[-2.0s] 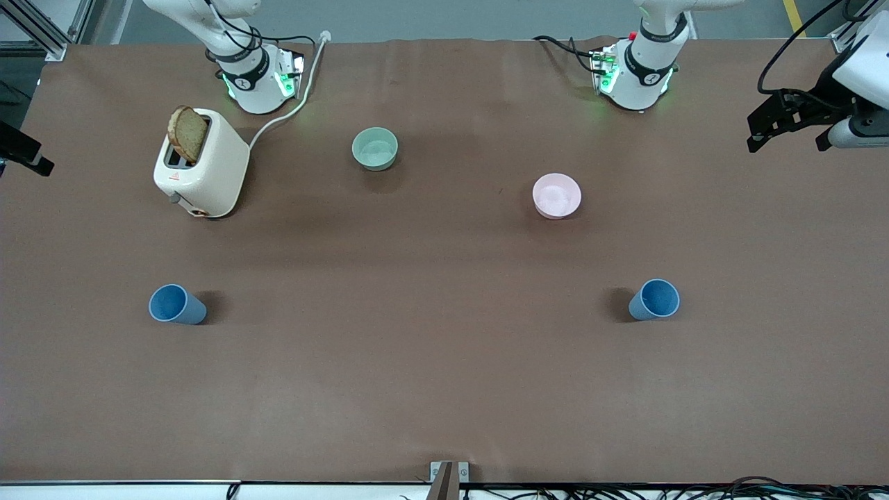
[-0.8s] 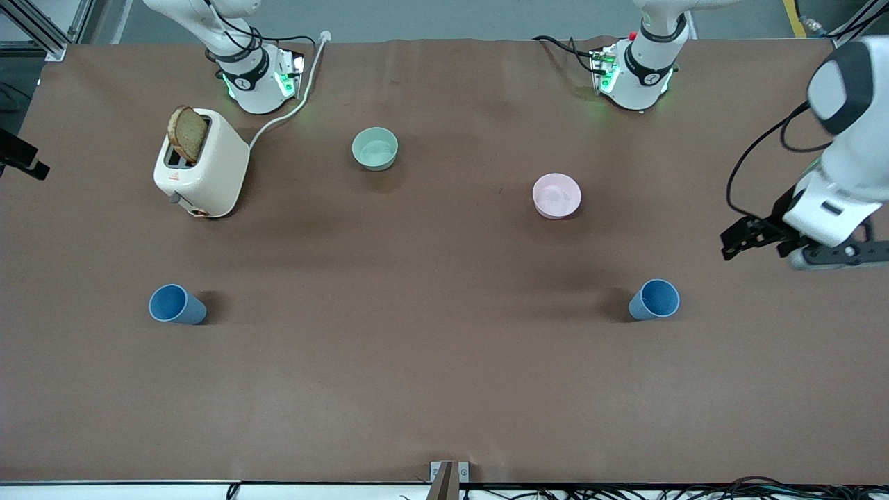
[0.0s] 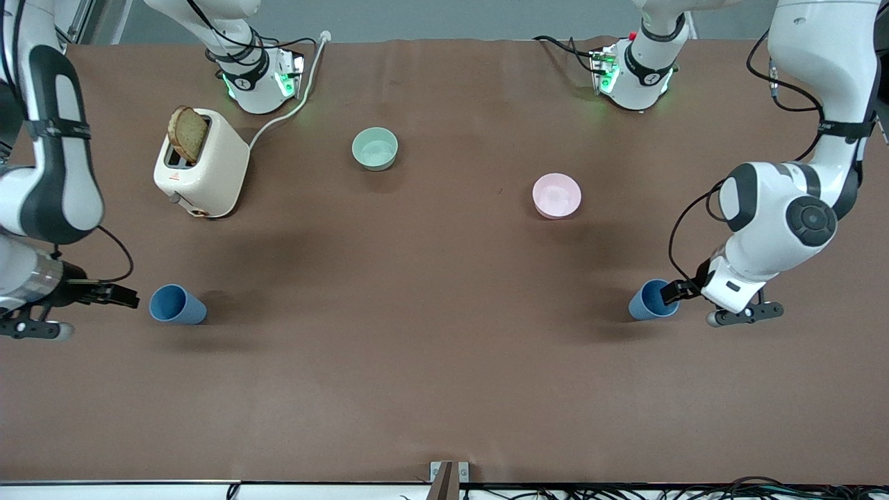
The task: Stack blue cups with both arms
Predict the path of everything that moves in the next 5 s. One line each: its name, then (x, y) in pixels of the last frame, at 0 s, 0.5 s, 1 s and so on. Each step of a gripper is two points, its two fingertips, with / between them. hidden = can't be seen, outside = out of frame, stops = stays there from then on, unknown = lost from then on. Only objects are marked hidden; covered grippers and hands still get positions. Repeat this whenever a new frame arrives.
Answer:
blue cup: (176, 304) (176, 304) (176, 304) (168, 303) (147, 302) (173, 270) (247, 232) (337, 226) (419, 241) (433, 247) (435, 250)
blue cup: (654, 300) (654, 300) (652, 304) (577, 291) (452, 267) (428, 264) stops
robot's left gripper: (667, 302)/(704, 297) (659, 301)/(677, 298) (667, 305)/(669, 304) (578, 290)/(580, 290) (463, 263)/(465, 262) (441, 261)/(444, 260) (430, 269)/(456, 264) (540, 304)/(585, 291) (709, 278)/(767, 269) (763, 199)/(828, 196) (783, 160)/(847, 156)
robot's right gripper: (89, 299)/(132, 303) (129, 303)/(168, 304) (148, 304)/(172, 305) (157, 307)/(159, 307) (132, 303)/(134, 303) (134, 263)/(136, 263) (227, 228)/(230, 228) (324, 224)/(327, 225) (409, 236)/(411, 237) (415, 242)/(417, 243) (416, 245)/(418, 246)

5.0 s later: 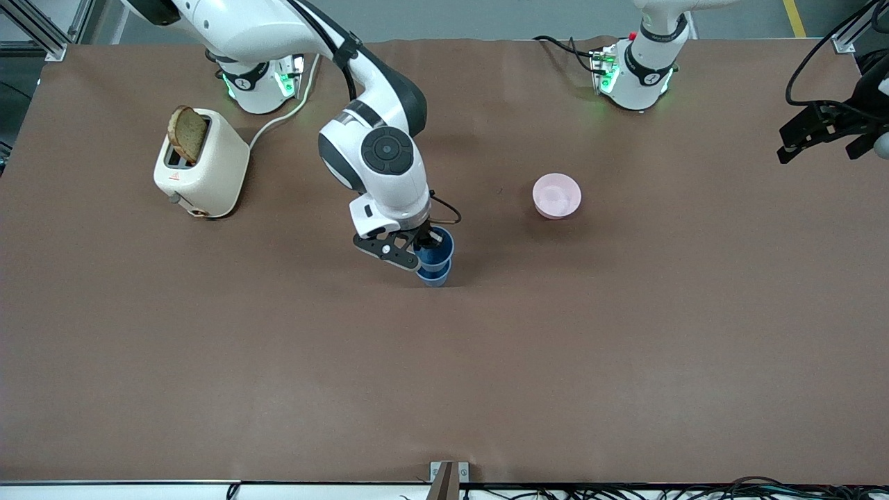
robot's left gripper: (782, 160)/(846, 156) (769, 155)/(832, 152) (751, 152)/(814, 151) stops
robot's right gripper: (416, 245)/(418, 246) (416, 249)/(417, 249) (416, 252)/(417, 253) (416, 254)/(419, 255) (415, 254)/(420, 255) (363, 259)/(389, 272) (187, 227)/(235, 248) (40, 173)/(96, 186) (24, 168)/(83, 177) stops

